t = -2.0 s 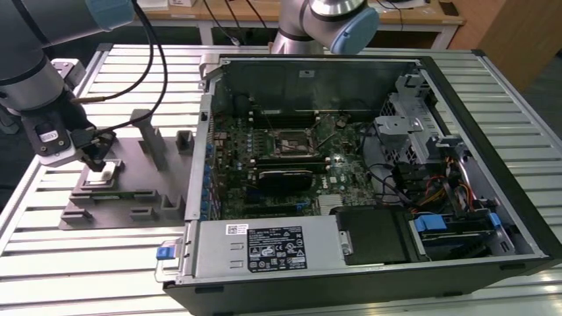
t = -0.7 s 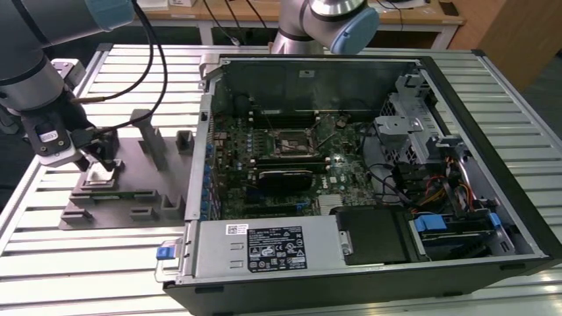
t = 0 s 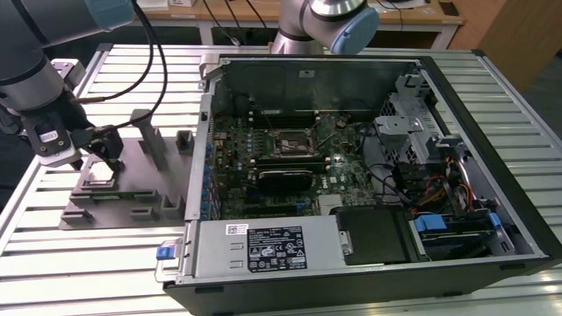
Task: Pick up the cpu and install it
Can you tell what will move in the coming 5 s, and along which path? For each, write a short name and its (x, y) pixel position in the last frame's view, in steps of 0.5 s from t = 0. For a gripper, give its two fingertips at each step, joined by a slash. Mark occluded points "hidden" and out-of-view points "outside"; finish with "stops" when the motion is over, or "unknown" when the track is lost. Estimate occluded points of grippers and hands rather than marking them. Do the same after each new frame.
gripper: (121, 169)/(89, 168) (121, 169)/(89, 168) (122, 170)/(90, 169) (123, 172)/(91, 171) (123, 172)/(92, 172) (124, 172)/(92, 174) (124, 173)/(93, 175) (125, 173)/(93, 175) (125, 173)/(93, 175) (123, 174)/(96, 176) (122, 175)/(98, 176)

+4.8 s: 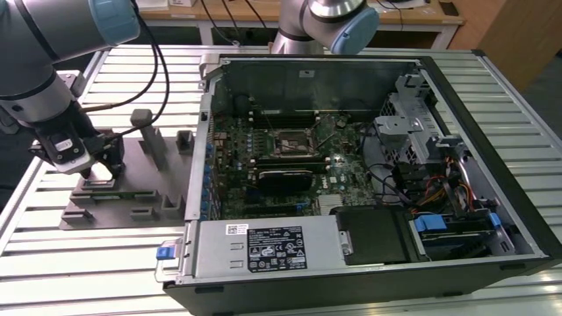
silver square CPU: (102, 173) (101, 171) (100, 170) (99, 168) (98, 167) (94, 161) (90, 156) (85, 150) (81, 144) (77, 139) (72, 133)
gripper: (122, 175)/(98, 176) (122, 175)/(98, 176) (122, 175)/(98, 176) (121, 173)/(97, 174) (118, 170)/(94, 172) (116, 166)/(91, 168) (113, 162)/(87, 163) (109, 156)/(83, 158) (106, 152)/(79, 153) (102, 147)/(75, 148) (98, 142)/(71, 143)

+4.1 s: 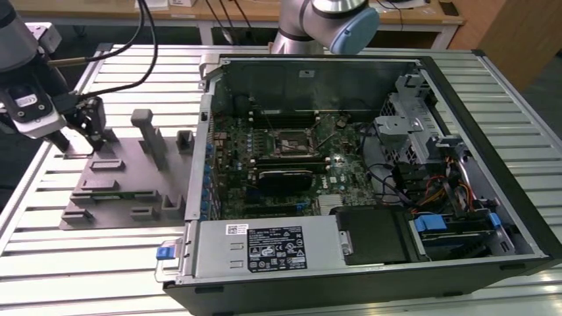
silver square CPU: (80, 143) (76, 137) (72, 132) (67, 126) (63, 121) (59, 115) (54, 109) (50, 104) (47, 99) (45, 95) (42, 90)
gripper: (105, 151)/(78, 152) (101, 146)/(74, 147) (98, 141)/(70, 142) (94, 135)/(65, 136) (90, 129)/(61, 131) (86, 124)/(57, 125) (83, 119)/(53, 120) (77, 108)/(45, 110) (73, 103)/(41, 104) (71, 98)/(38, 100) (71, 98)/(38, 100)

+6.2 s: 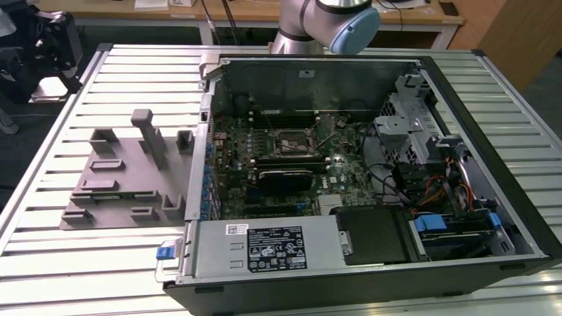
silver square CPU: (53, 88) (59, 88) (66, 88) (72, 88) (80, 87) (87, 87) (96, 87) (103, 87) (112, 87) (123, 87) (133, 87)
gripper: (82, 98)/(50, 100) (87, 98)/(54, 100) (93, 98)/(61, 100) (100, 98)/(68, 100) (108, 98)/(75, 99) (114, 98)/(82, 99) (121, 98)/(89, 99) (129, 97)/(97, 99) (137, 97)/(105, 99) (147, 97)/(115, 99) (157, 97)/(125, 99)

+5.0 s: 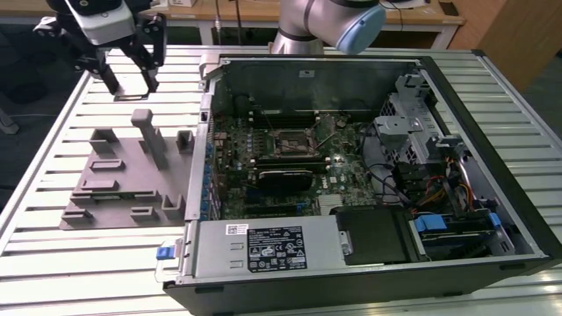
silver square CPU: (133, 87) (144, 86) (155, 86) (165, 86) (175, 86) (185, 86) (196, 86) (204, 87) (212, 87) (219, 88) (227, 88)
gripper: (157, 97)/(125, 99) (167, 97)/(136, 99) (177, 97)/(146, 99) (187, 97)/(156, 99) (196, 97)/(166, 99) (205, 97)/(175, 99) (215, 97)/(185, 98) (224, 97)/(194, 99) (231, 97)/(201, 99) (238, 98)/(208, 100) (245, 99)/(215, 101)

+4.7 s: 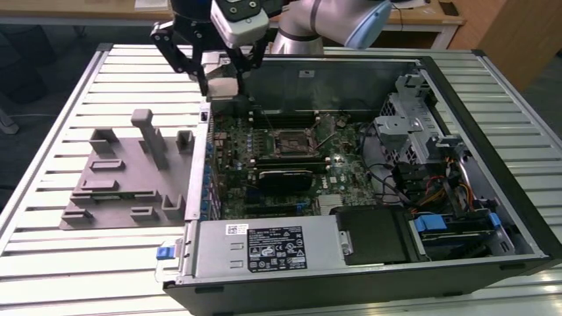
silver square CPU: (222, 88) (230, 89) (238, 90) (243, 91) (248, 93) (254, 95) (259, 97) (262, 100) (264, 103) (266, 107) (270, 111)
gripper: (241, 99)/(211, 100) (247, 99)/(218, 101) (254, 100)/(225, 102) (261, 101)/(232, 103) (267, 102)/(238, 104) (272, 104)/(243, 106) (275, 107)/(246, 108) (276, 109)/(249, 111) (278, 112)/(251, 113) (279, 116)/(252, 117) (282, 119)/(255, 121)

